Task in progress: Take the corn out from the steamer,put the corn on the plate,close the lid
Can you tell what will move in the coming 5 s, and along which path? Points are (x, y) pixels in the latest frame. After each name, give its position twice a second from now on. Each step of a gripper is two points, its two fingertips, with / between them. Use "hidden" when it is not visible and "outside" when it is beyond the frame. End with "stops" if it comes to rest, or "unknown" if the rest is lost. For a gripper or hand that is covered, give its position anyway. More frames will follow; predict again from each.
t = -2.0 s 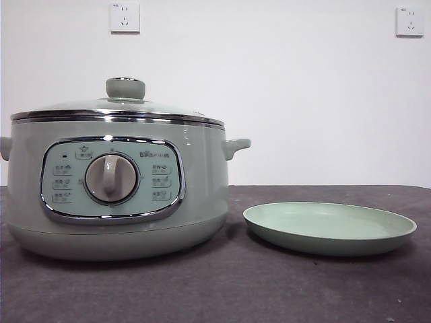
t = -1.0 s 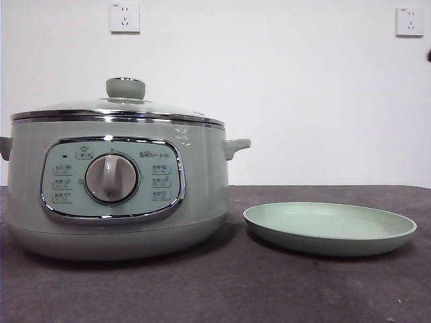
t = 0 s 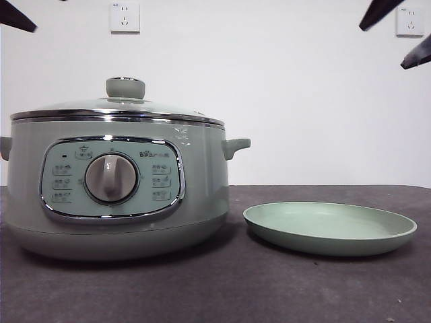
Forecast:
glass steamer lid with knob: (118, 109) (118, 109) (118, 109) (110, 95) (67, 37) (20, 0) hidden hidden hidden hidden (51, 0)
yellow corn cob: hidden hidden hidden hidden hidden hidden hidden hidden hidden (214, 74) (310, 66)
left gripper: (35, 29)/(64, 0) (93, 61)/(131, 38) (113, 93)/(153, 81) (106, 77)/(137, 72) (77, 22)/(109, 20) outside outside outside outside outside outside
right gripper: (362, 28)/(403, 67) (359, 26)/(403, 67) (359, 26)/(403, 67) (341, 23)/(383, 65) (250, 23)/(291, 67) (148, 71)/(197, 100) (107, 131)/(158, 139) (104, 173)/(144, 179) (131, 153)/(155, 154) (197, 82)/(220, 72) (293, 73)/(316, 62)

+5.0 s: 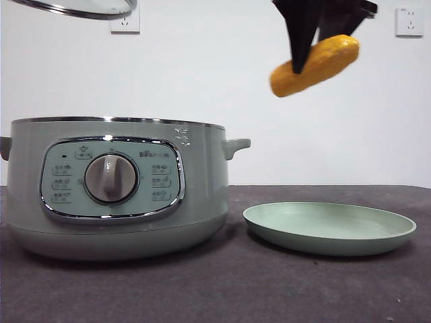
glass steamer lid with knob: (51, 0) (66, 0) (66, 0) (66, 0) (66, 0) (76, 3) (100, 41) (116, 77) (117, 103) (118, 109) (119, 110)
yellow corn cob: (315, 65) (326, 124) (322, 183) (323, 212) (329, 219) stops
left gripper: outside outside outside outside outside outside outside (111, 51)/(146, 52) (113, 88)/(146, 84) (107, 81)/(144, 74) (81, 46)/(121, 33)
right gripper: (297, 73)/(320, 62) (308, 134)/(331, 121) (306, 191)/(330, 180) (307, 219)/(331, 207) (300, 221)/(341, 213) (294, 182)/(346, 179) (308, 103)/(360, 107) (338, 61)/(392, 68) (343, 61)/(397, 68) (343, 61)/(397, 68) (345, 64)/(387, 71)

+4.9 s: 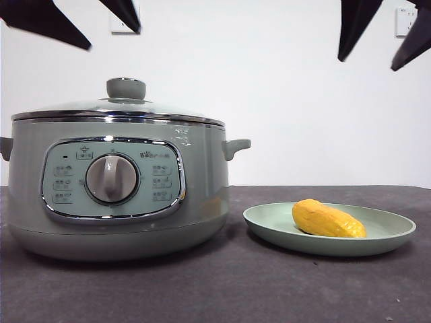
left gripper: (90, 47)/(138, 32) (50, 40)/(54, 37) outside outside outside outside outside outside outside outside outside
right gripper: (341, 61)/(394, 70) (358, 75)/(363, 77) (397, 112)/(401, 115) (396, 112)/(400, 115) (396, 112)/(400, 115) (396, 112)/(400, 115) (396, 112)/(400, 115) (399, 111)/(403, 114) outside outside outside

